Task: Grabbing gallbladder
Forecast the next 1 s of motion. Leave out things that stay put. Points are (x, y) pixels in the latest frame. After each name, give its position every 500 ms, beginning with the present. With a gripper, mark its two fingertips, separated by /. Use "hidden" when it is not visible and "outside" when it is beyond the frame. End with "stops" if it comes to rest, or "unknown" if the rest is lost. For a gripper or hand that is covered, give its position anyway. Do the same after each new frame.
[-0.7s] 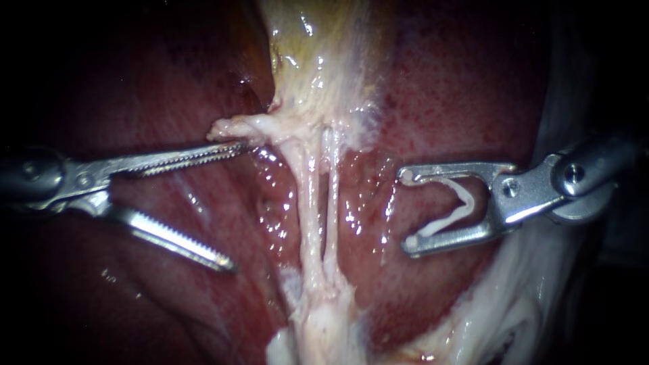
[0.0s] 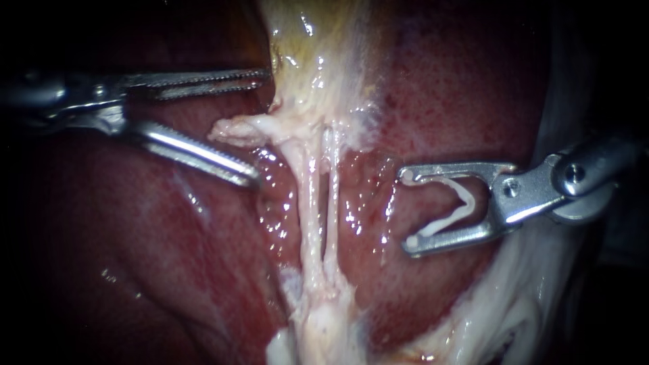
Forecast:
left gripper: (270, 75)/(261, 181) (271, 114)/(270, 145) (253, 129)/(256, 139)

